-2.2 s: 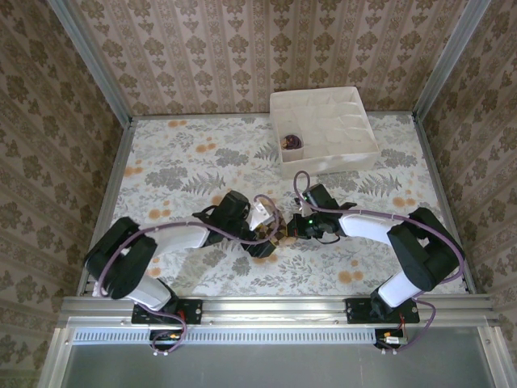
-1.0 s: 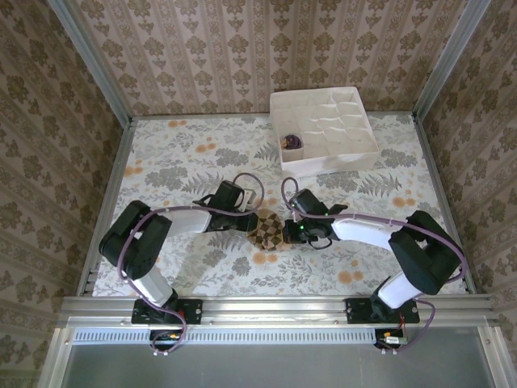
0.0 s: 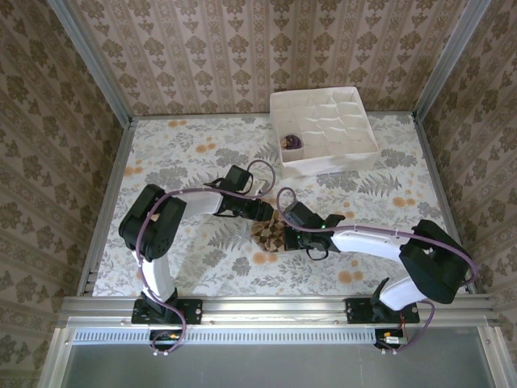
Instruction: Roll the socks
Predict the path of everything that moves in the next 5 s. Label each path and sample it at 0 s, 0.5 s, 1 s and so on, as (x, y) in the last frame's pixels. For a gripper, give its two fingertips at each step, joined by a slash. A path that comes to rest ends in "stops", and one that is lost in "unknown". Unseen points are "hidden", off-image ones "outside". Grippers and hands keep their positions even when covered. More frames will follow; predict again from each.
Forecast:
brown argyle socks: (271, 232) (272, 232) (274, 232) (277, 232) (279, 232) (283, 234) (289, 236) (295, 238) (292, 236) stops
robot's left gripper: (263, 214)/(271, 216) (252, 198)/(263, 204) (254, 234)/(260, 247) (274, 236)/(277, 254) (279, 243)/(280, 249) (283, 248)/(283, 248) (286, 252)/(286, 253) (293, 252)/(293, 253) stops
robot's right gripper: (288, 239)/(289, 239) (292, 238)/(292, 238) (292, 239)/(292, 239) (291, 239)/(292, 239) (292, 239)/(292, 239) (300, 220)/(312, 221) (294, 227)/(306, 227) (302, 225)/(303, 225) (293, 216)/(293, 216) (284, 225)/(286, 225) (284, 224)/(286, 224)

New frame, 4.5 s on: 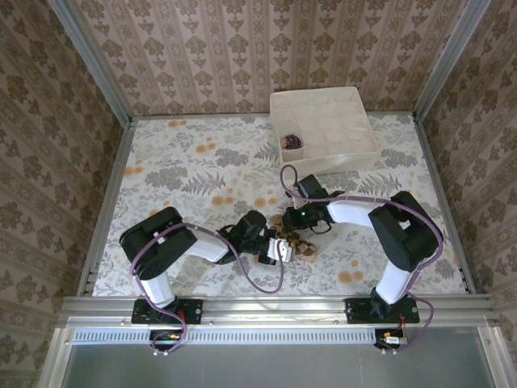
brown argyle socks: (292, 238) (290, 238) (287, 238) (286, 237) (286, 237) (285, 236) (285, 235) stops
robot's left gripper: (292, 251)/(292, 251) (292, 252)/(292, 253) (286, 254)/(286, 255) (284, 254)/(284, 254) (283, 253)/(283, 253) (282, 252)/(283, 252) (284, 250)/(284, 251) (284, 249)/(284, 249) (284, 248)/(284, 248) (283, 241)/(289, 252) (267, 228)/(279, 254)
robot's right gripper: (284, 225)/(286, 225) (284, 224)/(286, 224) (282, 222)/(285, 223) (278, 220)/(286, 221) (290, 215)/(303, 216) (290, 231)/(303, 232) (289, 235)/(302, 237) (291, 239)/(303, 241) (290, 239)/(301, 240) (299, 241)/(300, 241) (298, 239)/(299, 239)

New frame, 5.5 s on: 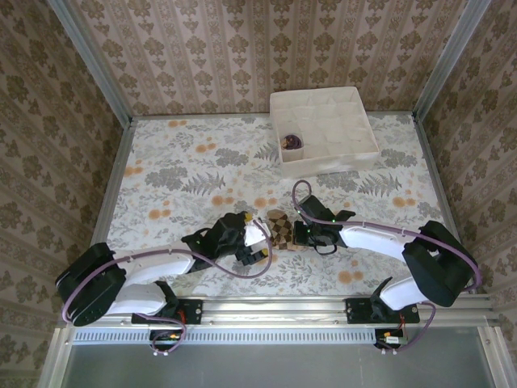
brown argyle socks: (282, 231) (283, 231) (284, 231) (285, 230) (282, 226) (277, 223) (275, 222) (275, 222) (275, 225) (276, 233) (277, 234)
robot's left gripper: (252, 221)/(264, 248) (266, 229)/(271, 253) (274, 229)/(277, 253) (284, 236)/(286, 250) (287, 241)/(287, 241) (277, 236)/(277, 236) (275, 233)/(275, 234) (278, 234)/(279, 234) (270, 222)/(277, 231) (262, 217)/(267, 220) (273, 228)/(280, 245)
robot's right gripper: (296, 238)/(297, 238) (298, 237)/(299, 237) (299, 237)/(300, 237) (299, 237)/(300, 237) (300, 235)/(308, 236) (299, 231)/(314, 231) (289, 227)/(303, 226) (285, 228)/(292, 228) (289, 228)/(289, 228) (292, 237)/(292, 237) (293, 240)/(294, 240)

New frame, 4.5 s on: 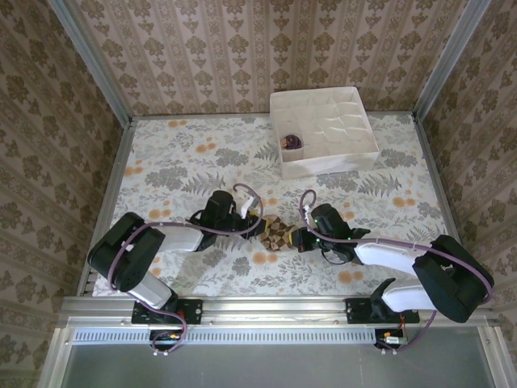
brown argyle socks: (276, 233) (277, 234) (279, 236) (287, 238) (293, 239) (290, 240) (284, 237) (281, 232) (277, 229) (273, 227) (271, 226)
robot's left gripper: (263, 219)/(267, 222) (274, 229)/(281, 246) (284, 236)/(288, 250) (290, 247)/(290, 248) (295, 254)/(295, 255) (288, 255)/(288, 255) (275, 247)/(275, 248) (275, 239)/(275, 240) (275, 235)/(275, 235) (274, 234)/(274, 234) (263, 224)/(269, 232)
robot's right gripper: (291, 237)/(292, 237) (293, 240)/(294, 240) (295, 241)/(295, 241) (301, 231)/(310, 229) (287, 237)/(288, 237) (276, 239)/(276, 239) (273, 233)/(273, 233) (277, 206)/(286, 206) (287, 227)/(299, 227) (282, 231)/(287, 231) (280, 229)/(281, 229)

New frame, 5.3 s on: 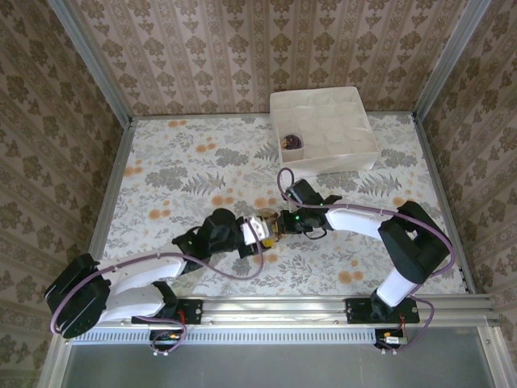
brown argyle socks: (271, 225) (271, 225) (273, 224) (269, 222) (260, 220) (259, 221) (259, 220) (259, 218) (260, 218) (261, 214) (261, 208)
robot's left gripper: (266, 225)/(271, 239) (266, 232)/(267, 247) (269, 229)/(271, 244) (270, 232)/(270, 233) (259, 227)/(260, 228) (259, 226)/(260, 226) (259, 224)/(260, 224) (249, 219)/(255, 224) (249, 209)/(260, 223) (258, 220)/(260, 222) (257, 213)/(258, 213)
robot's right gripper: (280, 228)/(281, 228) (280, 228)/(281, 228) (280, 229)/(281, 229) (280, 226)/(290, 226) (283, 223)/(295, 225) (271, 219)/(283, 221) (265, 215)/(273, 215) (266, 214)/(270, 214) (266, 214)/(270, 214) (265, 213)/(274, 214) (275, 217)/(287, 220)

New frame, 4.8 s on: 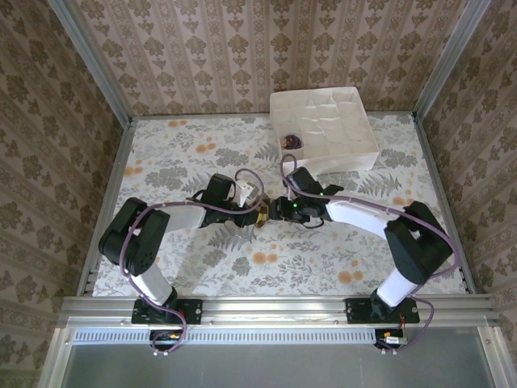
brown argyle socks: (261, 210) (262, 205) (260, 203) (258, 202) (254, 203) (250, 205) (258, 202) (280, 171) (303, 140) (305, 132) (278, 147)
white divided organizer box: (325, 133) (325, 133) (325, 133) (325, 133) (325, 133) (325, 133) (325, 133) (325, 133) (325, 133) (311, 160) (281, 185)
purple rolled socks: (292, 142) (292, 142) (292, 142) (292, 142) (292, 142) (292, 142) (292, 142) (292, 142) (292, 142) (275, 162) (244, 187)
robot's left gripper: (257, 215)/(259, 216) (258, 211)/(259, 211) (253, 209)/(254, 209) (252, 208)/(253, 208) (251, 209)/(254, 209) (236, 211)/(251, 218) (211, 195)/(231, 203) (219, 165)/(239, 165) (271, 148)/(290, 151) (264, 167)/(265, 167) (221, 203)/(222, 203)
robot's right gripper: (271, 215)/(284, 216) (270, 213)/(282, 218) (261, 203)/(272, 210) (254, 199)/(265, 206) (252, 201)/(261, 205) (249, 206)/(250, 206) (257, 199)/(259, 199) (286, 146)/(288, 144) (309, 128)/(311, 127) (312, 125)/(315, 125) (274, 152)/(277, 150)

